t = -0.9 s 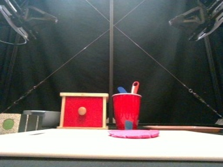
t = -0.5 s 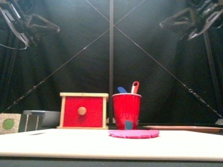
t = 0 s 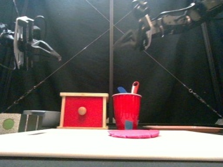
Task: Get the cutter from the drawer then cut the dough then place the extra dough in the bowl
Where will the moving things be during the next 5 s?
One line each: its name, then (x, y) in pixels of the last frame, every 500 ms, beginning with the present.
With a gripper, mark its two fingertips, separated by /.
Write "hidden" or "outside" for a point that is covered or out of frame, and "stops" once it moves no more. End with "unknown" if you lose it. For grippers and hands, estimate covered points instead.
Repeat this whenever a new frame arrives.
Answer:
left gripper: (61, 58)/(59, 60) (68, 77)/(66, 79) (75, 95)/(73, 97) (79, 104)/(72, 111) (83, 102)/(71, 113) (87, 107)/(76, 117) (88, 109)/(78, 117) (88, 111)/(80, 117) (87, 111)/(80, 117) stops
right gripper: (114, 46)/(115, 48) (103, 64)/(104, 66) (92, 82)/(94, 84) (85, 93)/(87, 94) stops

